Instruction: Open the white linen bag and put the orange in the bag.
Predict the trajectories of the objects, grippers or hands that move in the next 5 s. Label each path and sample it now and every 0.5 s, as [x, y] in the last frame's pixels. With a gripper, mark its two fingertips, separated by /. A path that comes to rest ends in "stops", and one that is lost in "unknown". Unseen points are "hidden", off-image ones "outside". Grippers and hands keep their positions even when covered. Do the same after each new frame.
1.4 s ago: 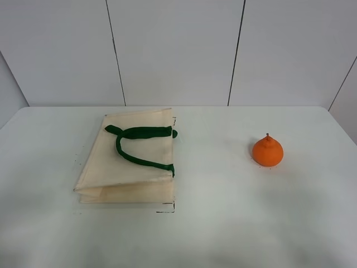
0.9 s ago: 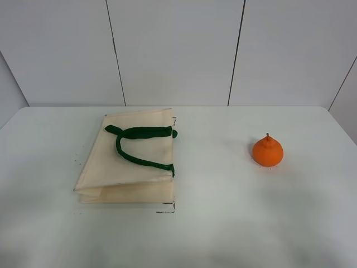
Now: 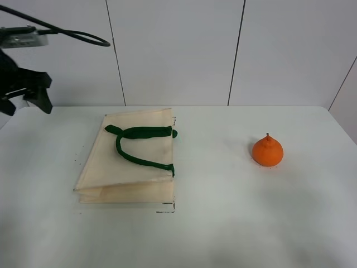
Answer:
white linen bag with green handles: [131, 157] [131, 157] [131, 157] [131, 157] [135, 149] [139, 139] [143, 132] [142, 134] [142, 137] stops
orange: [268, 151] [268, 151] [268, 151] [268, 151] [268, 151] [268, 151] [268, 151] [268, 152] [269, 152] [240, 124] [202, 86]
left gripper: [12, 116]/[49, 113] [47, 128]/[73, 127] [82, 141]/[98, 140] [117, 154]/[122, 153] [110, 113]/[115, 111] [101, 69]/[107, 68] [94, 33]/[101, 32] [96, 38]/[103, 37] [98, 43]/[105, 42] stops
right gripper: outside outside outside outside outside outside outside outside [263, 151]/[281, 147] [234, 123]/[254, 119] [196, 86]/[218, 81]

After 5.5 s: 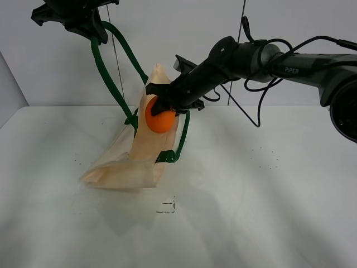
orange: [160, 115] [140, 142] [138, 147] stops
right gripper: [153, 115]/[175, 115] [161, 115]/[192, 113] [207, 114]/[239, 109] [262, 110]/[296, 110] [265, 104]/[300, 104] [291, 135]/[336, 133] [333, 195]/[356, 193] outside outside outside outside

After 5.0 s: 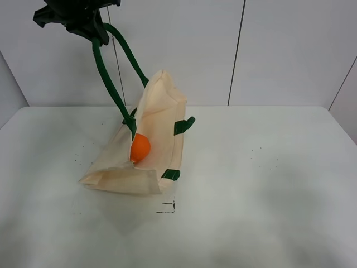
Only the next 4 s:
white linen bag with green handles: [143, 141] [144, 150] [144, 156] stops
left gripper: [100, 46]/[108, 45] [118, 83]/[133, 81] [122, 112]/[145, 111] [77, 113]/[102, 111] [58, 115]/[85, 111] [18, 142]/[54, 137] outside outside outside

